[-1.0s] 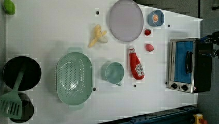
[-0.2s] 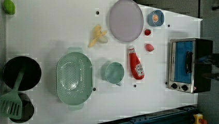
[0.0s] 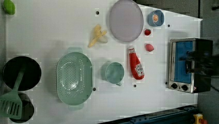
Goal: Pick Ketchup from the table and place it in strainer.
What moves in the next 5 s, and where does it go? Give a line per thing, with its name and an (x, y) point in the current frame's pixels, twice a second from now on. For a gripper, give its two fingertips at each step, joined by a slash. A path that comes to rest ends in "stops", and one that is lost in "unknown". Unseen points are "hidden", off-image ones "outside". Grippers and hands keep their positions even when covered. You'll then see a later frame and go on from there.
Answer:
red ketchup bottle: (136, 64) (136, 64) (136, 64) (138, 63) (140, 63) (140, 62) (131, 63) (123, 64) (99, 74) (81, 79) (71, 78)
black robot gripper: (179, 59)/(190, 71) (145, 69)/(157, 72) (139, 64)/(151, 65) (137, 65)/(148, 66) (136, 66)/(146, 66) (132, 67)/(142, 67) (123, 69)/(133, 71) (113, 70)/(124, 74) (88, 81)/(98, 85) (74, 86)/(84, 89) (72, 85)/(84, 87)

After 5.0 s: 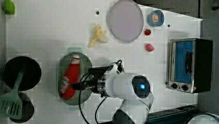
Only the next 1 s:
black robot gripper: (71, 86)/(83, 88) (95, 74)/(107, 79) (141, 56)/(153, 66)

